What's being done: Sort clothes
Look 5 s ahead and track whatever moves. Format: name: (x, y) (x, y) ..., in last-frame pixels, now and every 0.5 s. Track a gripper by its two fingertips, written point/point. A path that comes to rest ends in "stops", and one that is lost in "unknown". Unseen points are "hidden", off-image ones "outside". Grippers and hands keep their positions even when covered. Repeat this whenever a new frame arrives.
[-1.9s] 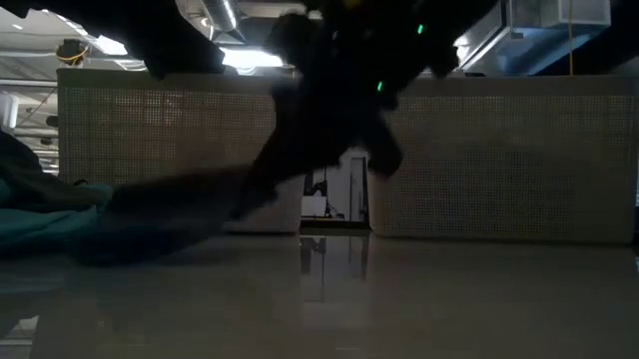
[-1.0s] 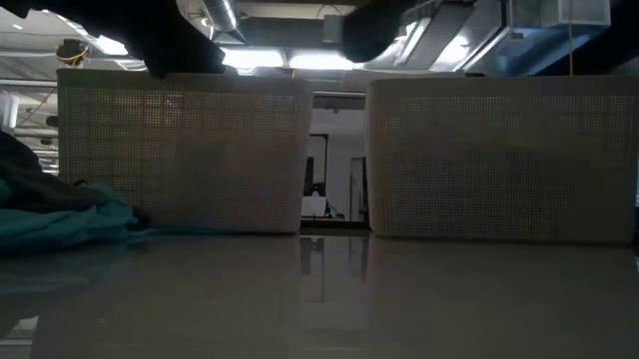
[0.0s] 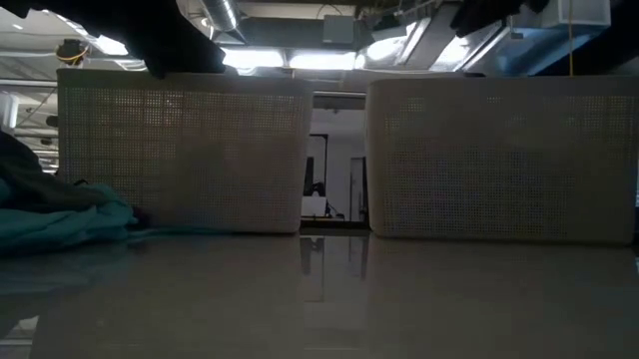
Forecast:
dark gray sock: (42, 186) (42, 186) (42, 186) (42, 186) (43, 188) (74, 176) (215, 85) (331, 29) (380, 24) (389, 48) hidden
teal shorts: (50, 215) (50, 215) (50, 215) (50, 215) (50, 216) (50, 215) (48, 205) stops
robot's left gripper: (224, 67)/(224, 58) (228, 58)/(227, 47) (258, 31)/(251, 21) (170, 96)/(157, 86) (71, 184)/(50, 187) (56, 193)/(55, 193) (196, 78)/(196, 77) outside outside (398, 40)/(399, 40) (390, 53)/(400, 50)
robot's right gripper: (457, 33)/(452, 24) (467, 15)/(444, 10) (478, 77)/(446, 55) (486, 160)/(446, 128) (473, 169)/(438, 134) (473, 170)/(439, 136) (475, 170)/(440, 137) (479, 177)/(443, 145) (477, 181)/(443, 148) (478, 196)/(445, 161) (482, 202)/(448, 167)

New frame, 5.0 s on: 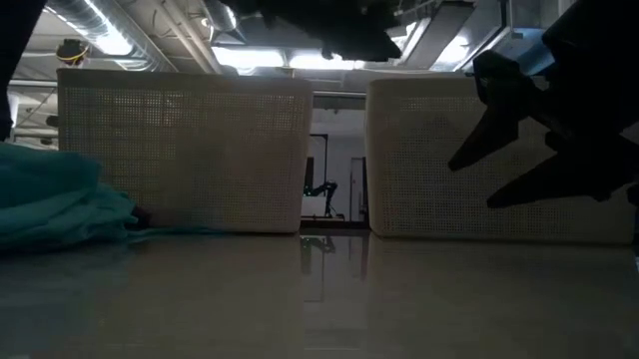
black sock with red patch: (110, 207) (110, 207) (110, 207) (110, 207) (110, 207) (110, 207) (149, 192) (280, 80) (364, 3) (400, 15) (427, 35)
robot's left gripper: (390, 53)/(400, 50) (309, 10)/(317, 1) (166, 48)/(178, 40) (98, 140)/(117, 148) (84, 191)/(104, 201) (89, 205)/(92, 208) (145, 173)/(145, 174) (279, 61)/(279, 60) outside outside (404, 51)/(408, 49)

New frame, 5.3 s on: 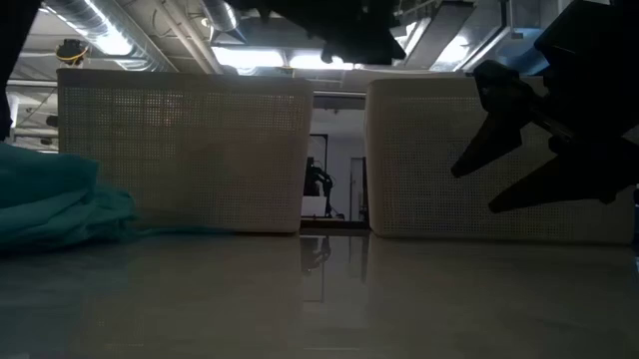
teal shorts: (48, 201) (48, 201) (48, 201) (48, 201) (55, 201) (92, 169) (178, 149) (229, 168) (240, 195) (241, 215) (235, 218)
robot's left gripper: (392, 59)/(404, 54) outside (149, 5)/outside outside outside (28, 172)/(26, 172) outside (256, 31)/(256, 30) (268, 196)/(268, 196) (288, 225)/(288, 226) (301, 218)/(301, 218)
robot's right gripper: (485, 205)/(451, 172) (483, 202)/(449, 170) (482, 201)/(448, 168) (480, 199)/(447, 167) (478, 198)/(446, 166) (478, 198)/(446, 165) (473, 190)/(442, 158) (457, 160)/(430, 131) (409, 96)/(380, 79) (350, 254)/(325, 219) (337, 267)/(334, 264)

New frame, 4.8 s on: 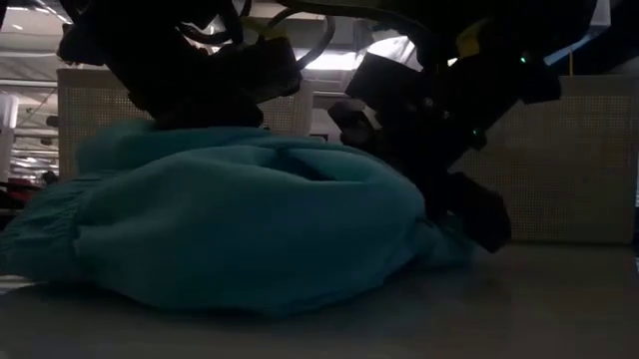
teal shorts: (235, 219) (235, 216) (357, 152) (402, 41) (476, 13) (491, 35) (487, 65) hidden hidden hidden hidden
robot's left gripper: (296, 221)/(296, 222) (297, 220)/(300, 222) (252, 124)/(251, 113) (239, 121)/(237, 113) (242, 119)/(242, 112) (244, 118)/(243, 112) (250, 116)/(252, 112) (254, 119)/(257, 116) stops
robot's right gripper: (344, 275)/(326, 251) (337, 251)/(335, 248) (363, 114)/(361, 111) outside outside outside (492, 38)/(492, 36) (472, 135)/(471, 133) (467, 177)/(466, 175) (467, 174)/(463, 164) (464, 89)/(459, 78)

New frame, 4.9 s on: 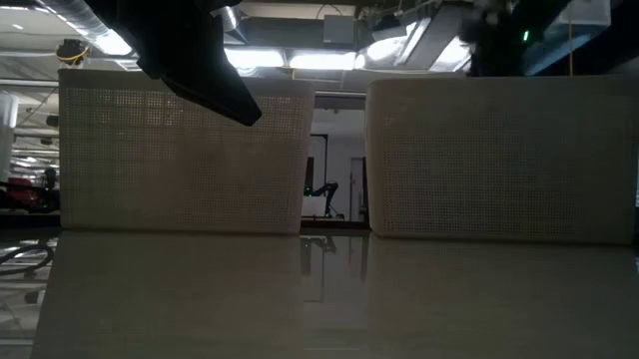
robot's left gripper: (254, 119)/(257, 116) (250, 121)/(252, 118) (252, 122)/(254, 119) (247, 138)/(246, 139) (249, 34)/(247, 31) (200, 23)/(200, 23) (189, 34)/(189, 34) (193, 39)/(193, 38) (161, 51)/(161, 50) (164, 86)/(164, 86) (157, 75)/(157, 75)
robot's right gripper: (466, 109)/(461, 96) (459, 37)/(448, 33) (509, 62)/(496, 58) outside outside (538, 29)/(509, 29) (564, 60)/(553, 59) (552, 60)/(551, 60) (566, 75)/(566, 75) (568, 74)/(567, 74) (574, 76)/(573, 76)

